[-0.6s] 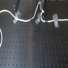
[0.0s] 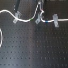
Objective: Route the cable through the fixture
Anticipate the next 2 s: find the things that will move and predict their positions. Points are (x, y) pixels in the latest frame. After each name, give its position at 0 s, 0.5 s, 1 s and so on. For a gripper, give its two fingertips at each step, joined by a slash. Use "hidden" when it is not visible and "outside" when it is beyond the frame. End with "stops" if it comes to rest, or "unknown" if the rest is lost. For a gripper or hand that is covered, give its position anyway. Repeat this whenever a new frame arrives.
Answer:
white cable with colored bands: (33, 18) (33, 17) (32, 17) (31, 15) (30, 15)
robot gripper: (41, 10)/(42, 10) (40, 10)/(41, 10) (38, 10)/(39, 9) (35, 10)/(37, 10) (34, 10)/(36, 10)

